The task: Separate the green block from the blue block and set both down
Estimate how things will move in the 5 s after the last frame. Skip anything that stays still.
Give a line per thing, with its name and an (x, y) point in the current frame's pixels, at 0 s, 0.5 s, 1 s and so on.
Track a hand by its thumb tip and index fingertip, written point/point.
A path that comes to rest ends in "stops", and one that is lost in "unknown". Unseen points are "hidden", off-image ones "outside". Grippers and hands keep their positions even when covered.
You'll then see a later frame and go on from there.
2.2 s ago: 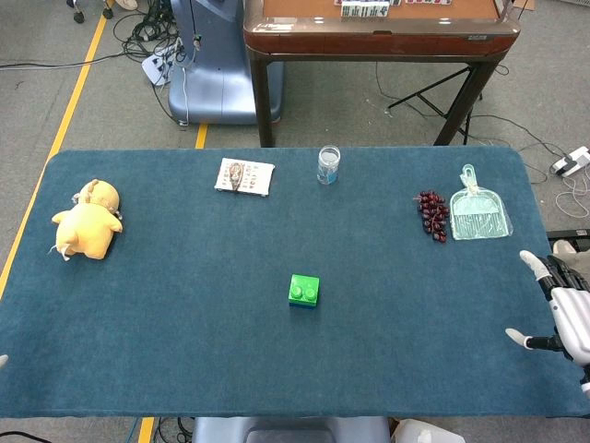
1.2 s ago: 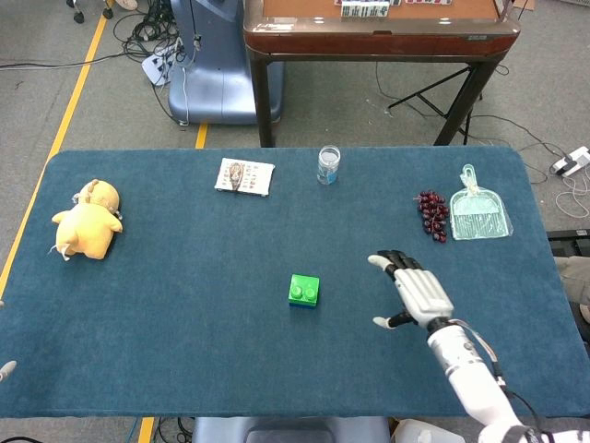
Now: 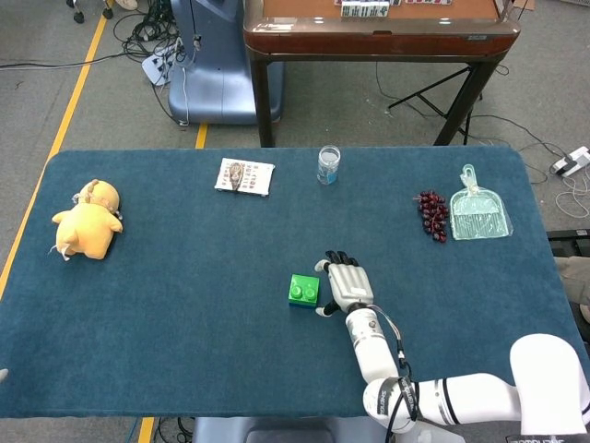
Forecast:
green toy block: (304, 290) (304, 289) (305, 288) (307, 286) (306, 286) (305, 287) (307, 268) (307, 245) (296, 243) (278, 253) (262, 258)
blue toy block: (303, 294) (303, 294) (305, 292) (307, 291) (306, 291) (305, 292) (305, 270) (301, 247) (287, 246) (268, 255) (252, 261)
left robot hand: (6, 371)/(0, 312) (5, 376)/(0, 317) (5, 380)/(0, 321) (7, 382)/(0, 323) (8, 382)/(0, 324) (9, 381)/(0, 323) (36, 353)/(24, 295) (100, 308)/(91, 254) (157, 289)/(151, 239) (190, 287)/(185, 239) (204, 284)/(199, 235)
right robot hand: (317, 310)/(316, 269) (311, 308)/(312, 268) (311, 303)/(313, 265) (312, 301)/(313, 263) (307, 302)/(308, 266) (305, 303)/(307, 271) (306, 285)/(310, 251) (305, 264)/(310, 227) (294, 263)/(299, 223) (277, 273)/(280, 232) (262, 279)/(264, 238)

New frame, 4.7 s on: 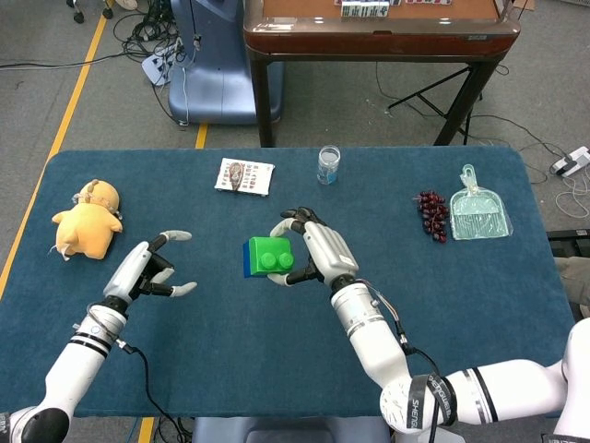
green toy block: (270, 256) (258, 259) (252, 255) (246, 258) (242, 258) (238, 260) (237, 261) (244, 259) (268, 254) (309, 255) (337, 297)
blue toy block: (260, 258) (248, 263) (242, 258) (237, 262) (232, 261) (228, 264) (226, 265) (225, 268) (219, 275) (214, 284) (220, 262)
left robot hand: (195, 284)/(190, 236) (209, 284)/(205, 234) (218, 285)/(214, 234) (223, 285)/(218, 233) (230, 287)/(226, 234) (230, 284)/(226, 242) (231, 284)/(223, 244) (230, 287)/(220, 247) (222, 294)/(216, 257) (215, 302)/(212, 267) (201, 301)/(197, 244)
right robot hand: (269, 276)/(272, 235) (258, 280)/(259, 239) (251, 275)/(254, 235) (245, 279)/(248, 239) (240, 277)/(244, 238) (237, 280)/(240, 241) (235, 280)/(238, 242) (242, 279)/(246, 241) (266, 273)/(270, 235) (307, 273)/(312, 238) (327, 279)/(336, 219)

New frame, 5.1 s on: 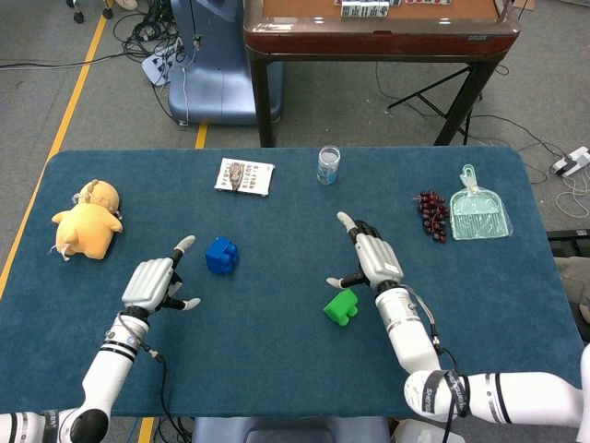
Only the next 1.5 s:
left robot hand: (198, 301)/(194, 238) (80, 295)/(59, 229) outside outside
right robot hand: (328, 281)/(339, 214) (404, 277)/(417, 207) (480, 304)/(492, 230) (528, 322)/(547, 247)

